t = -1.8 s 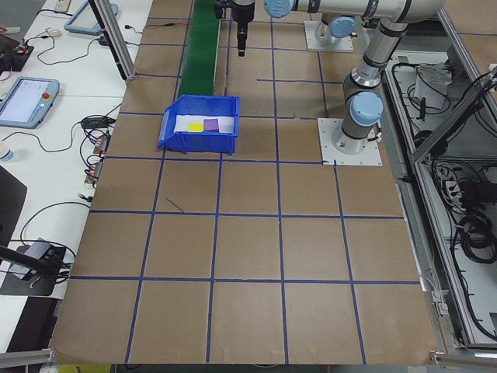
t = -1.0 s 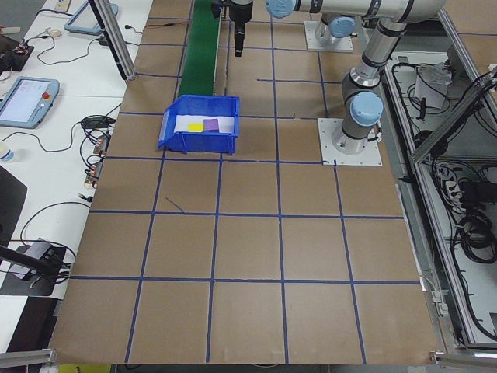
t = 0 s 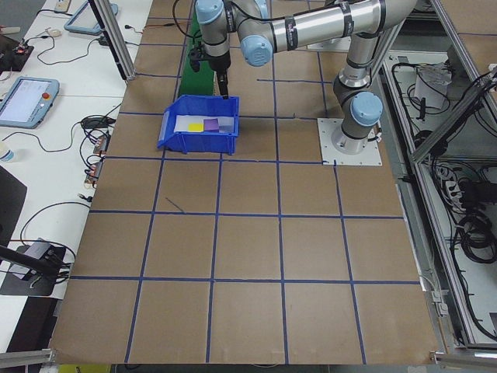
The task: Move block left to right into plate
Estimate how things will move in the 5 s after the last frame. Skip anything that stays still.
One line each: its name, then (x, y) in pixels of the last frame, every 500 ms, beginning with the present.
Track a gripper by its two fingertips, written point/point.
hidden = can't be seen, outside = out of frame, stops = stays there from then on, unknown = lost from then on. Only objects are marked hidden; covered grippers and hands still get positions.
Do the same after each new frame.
purple block: (211, 127) (211, 127) (211, 127) (211, 127) (211, 125) (212, 108) (214, 92) (212, 77) (206, 65) (206, 67) (205, 70)
robot's left gripper: (225, 98)/(224, 81) (224, 113)/(221, 97) (220, 121)/(217, 106) (217, 126)/(215, 110) (216, 129)/(214, 115) (216, 127)/(215, 123) (214, 115)/(213, 110) (220, 71)/(220, 66) (211, 66)/(211, 60) (207, 77)/(207, 63) (207, 82)/(207, 66)

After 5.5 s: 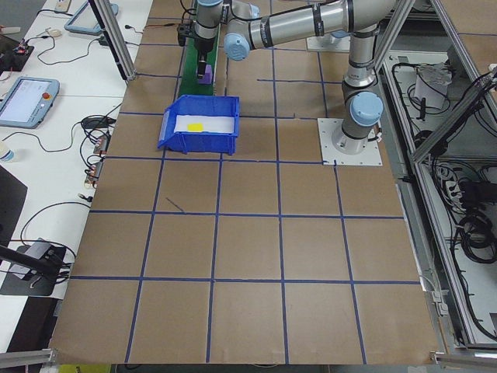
purple block: (205, 74) hidden hidden hidden hidden hidden (207, 45) (207, 42) (208, 38) (208, 34) (209, 30)
robot's left gripper: (200, 77)/(200, 62) (195, 102)/(195, 86) (200, 116)/(198, 100) (202, 127)/(199, 112) (203, 131)/(200, 118) (201, 132)/(198, 119) stops

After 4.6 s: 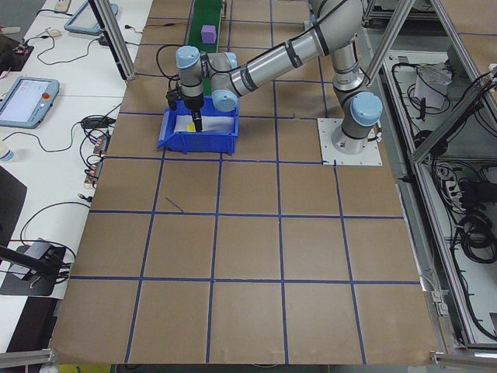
purple block: (208, 33) (209, 30) (210, 26) (210, 23) hidden hidden hidden hidden (213, 5) stops
yellow block: (196, 130) (195, 130) (195, 130) (195, 131) (196, 111) (197, 90) (198, 82) (198, 82) (196, 83) (196, 81) (197, 77)
robot's left gripper: (199, 133)/(196, 121) (199, 134)/(197, 122) (198, 135)/(196, 124) (198, 134)/(196, 126) (197, 120)/(195, 112) (199, 91)/(199, 82) (201, 84)/(201, 75) (200, 80)/(201, 72) (198, 85)/(200, 71) (198, 82)/(199, 67) (215, 63)/(216, 49)
robot's right gripper: outside outside outside outside outside outside outside outside outside (212, 0)/outside (213, 5)/(215, 4)

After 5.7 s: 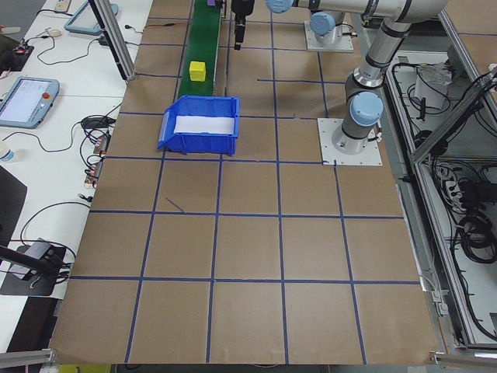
yellow block: (197, 72) (198, 67) (199, 62) (199, 58) (200, 54) (201, 49) (201, 45) (202, 41) (202, 37) (203, 33) (203, 29)
robot's right gripper: (215, 2)/(216, 1) outside outside outside outside outside outside outside outside outside outside

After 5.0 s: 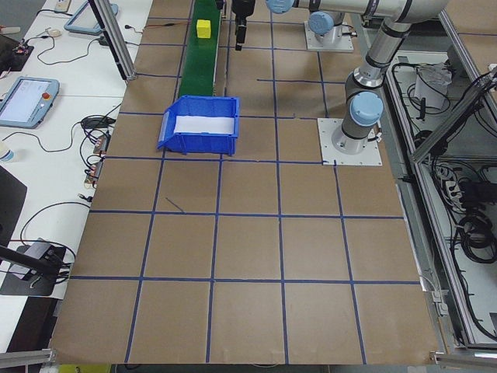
yellow block: (203, 29) (204, 25) (205, 21) (205, 18) (206, 14) (206, 11) (207, 8) (207, 5) hidden hidden hidden

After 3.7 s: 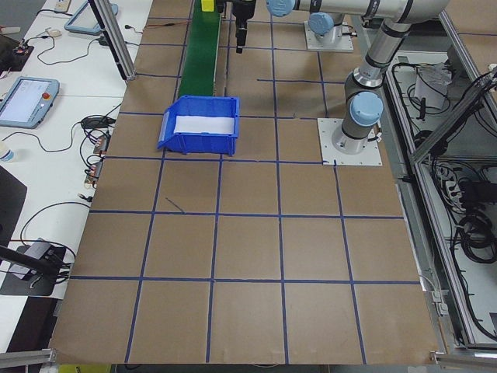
robot's right gripper: (210, 0)/(211, 1) (210, 3)/(210, 3) (211, 4)/(211, 4) outside outside outside outside outside outside outside outside

